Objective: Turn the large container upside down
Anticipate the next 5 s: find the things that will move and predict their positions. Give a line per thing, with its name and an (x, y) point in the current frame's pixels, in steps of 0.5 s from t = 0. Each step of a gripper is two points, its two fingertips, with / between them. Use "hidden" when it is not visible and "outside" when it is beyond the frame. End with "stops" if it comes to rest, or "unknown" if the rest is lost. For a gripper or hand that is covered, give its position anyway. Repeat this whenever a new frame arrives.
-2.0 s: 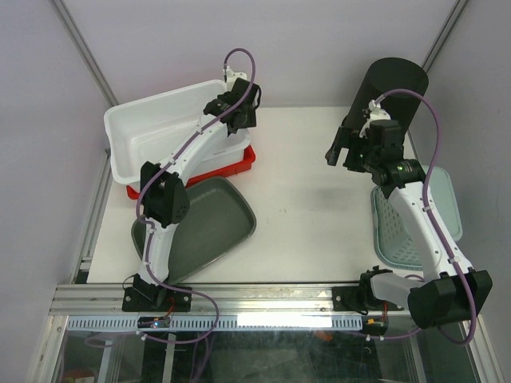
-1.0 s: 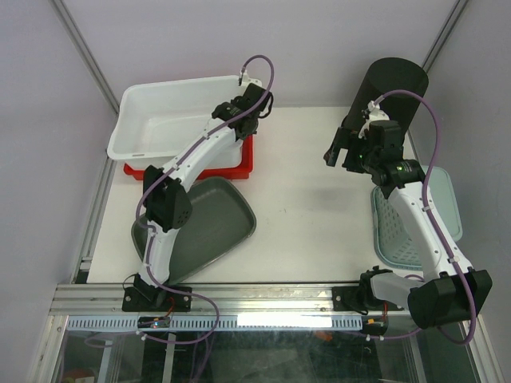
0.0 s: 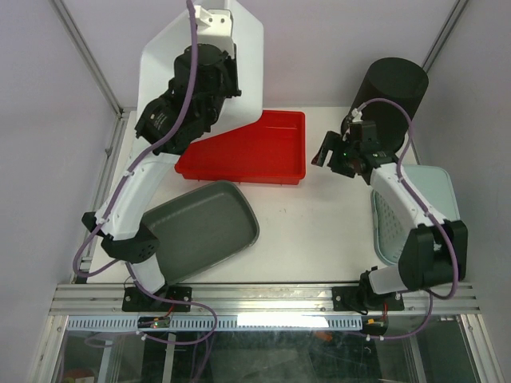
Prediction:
large white plastic tub: (200, 78) (200, 76) (203, 74) (208, 77) (254, 93) (304, 114) (321, 147) (318, 145) (312, 147) (311, 149) (309, 153)
red plastic tray: (243, 147) (240, 146) (223, 140) (183, 134) stops
robot's left gripper: (227, 67)/(233, 68) (220, 64)/(226, 64) (219, 64)/(225, 64) (223, 67)/(229, 67) (244, 72)/(250, 73) (295, 102)/(299, 104) (301, 124)/(302, 124) (294, 113)/(294, 111) (297, 115)/(297, 112) (297, 118)/(297, 115) (292, 127)/(291, 124)
robot's right gripper: (313, 162)/(332, 168) (295, 159)/(306, 163) (276, 151)/(282, 153) (237, 148)/(248, 152) (326, 138)/(346, 144) (404, 119)/(437, 130) (418, 105)/(456, 116) (418, 105)/(457, 115) (409, 106)/(446, 114) (335, 114)/(365, 102) (335, 92)/(367, 71)

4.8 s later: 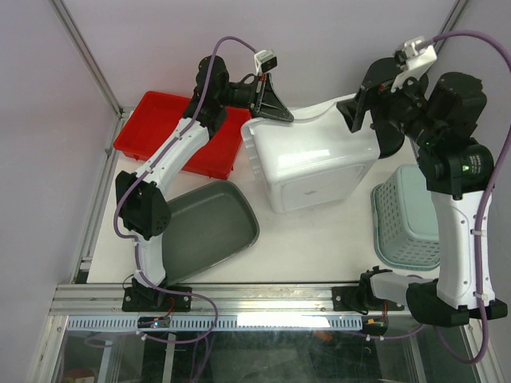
large white plastic tub: (310, 152) (308, 157) (308, 159) (305, 173) (312, 182) (314, 193) (299, 192) (290, 195) (289, 200) (289, 201) (298, 203)
dark grey-green tray: (197, 231) (197, 231) (197, 231) (196, 231) (196, 231) (194, 230) (176, 224) (167, 222) stops
robot's left gripper: (294, 122)/(294, 119) (289, 131)/(288, 129) (288, 133)/(288, 131) (287, 135)/(287, 133) (295, 124)/(294, 121) (298, 113)/(298, 111) (294, 103)/(295, 101) (281, 106)/(291, 97) (245, 116)/(265, 109) (238, 168)/(260, 165) (252, 196)/(274, 194)
robot's right gripper: (339, 103)/(372, 89) (324, 108)/(345, 84) (337, 124)/(346, 109) (342, 129)/(342, 125) (350, 120)/(349, 118) (352, 109)/(351, 111) (348, 127)/(349, 128) (346, 124)/(358, 138) (361, 122)/(382, 135) (318, 164)/(345, 168) (318, 179)/(344, 188)

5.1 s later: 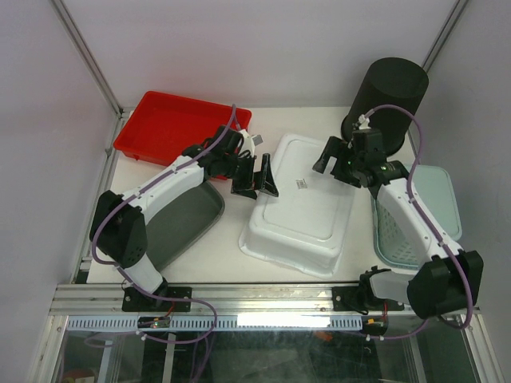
large white plastic tub: (301, 204) (306, 205) (304, 203) (317, 186) (319, 182) stops
red plastic tray: (183, 134) (183, 134) (183, 134) (183, 134) (183, 134) (183, 134) (183, 134) (185, 132) (216, 100) (222, 92) (222, 90)
robot's left gripper: (258, 197)/(278, 195) (264, 203)/(284, 201) (263, 206)/(282, 204) (276, 196)/(295, 194) (264, 163)/(285, 162) (222, 140)/(247, 143) (229, 157)/(239, 159) (239, 145)/(241, 145) (240, 88)/(242, 87) (220, 68)/(220, 66) (211, 70)/(210, 67)
robot's right gripper: (314, 167)/(339, 177) (332, 160)/(359, 170) (329, 175)/(353, 185) (329, 146)/(354, 156) (351, 145)/(380, 156) (348, 156)/(374, 167) (345, 155)/(371, 167) (342, 155)/(368, 167) stops

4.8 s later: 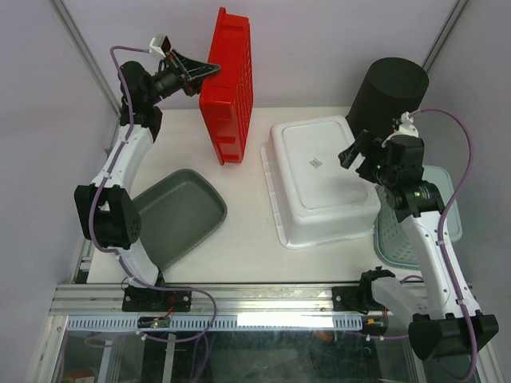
red plastic tray: (228, 89) (213, 91) (199, 97) (191, 109) (190, 119) (191, 128) (191, 133) (183, 127) (176, 125) (176, 134) (173, 140)
robot's left gripper: (219, 68)/(218, 66) (198, 72)/(197, 69) (159, 78)/(157, 75) (157, 100)/(152, 91) (154, 119)/(147, 104) (153, 130)/(151, 111) (148, 149)/(154, 127) (135, 142)/(145, 120) (120, 117)/(133, 96) (107, 111)/(122, 90) (107, 116)/(126, 96)
robot's right gripper: (341, 154)/(366, 166) (341, 155)/(366, 166) (340, 156)/(365, 167) (339, 158)/(363, 170) (338, 160)/(363, 171) (338, 160)/(363, 172) (338, 160)/(363, 172) (338, 160)/(362, 172) (335, 160)/(358, 171) (289, 162)/(311, 162) (287, 162)/(311, 163)

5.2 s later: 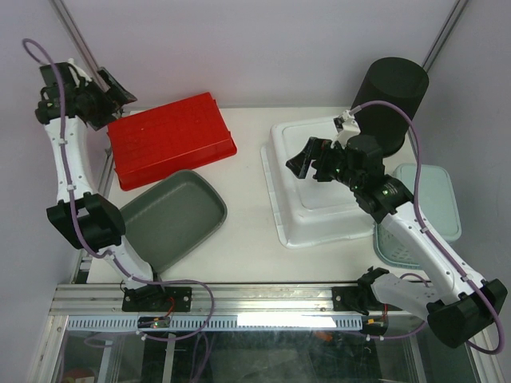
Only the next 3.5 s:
dark grey-green tray: (166, 222) (166, 222) (165, 221) (186, 219) (219, 218) (250, 217) (238, 226) (230, 224)
robot's left gripper: (116, 117)/(136, 99) (180, 169)/(209, 166) (209, 227)/(237, 233) (222, 230)/(225, 230) (257, 200)/(259, 200) (261, 173)/(261, 172) (243, 179)/(244, 178) (208, 181)/(214, 171)
robot's right gripper: (288, 162)/(312, 162) (308, 159)/(336, 162) (311, 158)/(340, 162) (312, 158)/(341, 162) (313, 157)/(342, 161) (318, 158)/(348, 162) stops

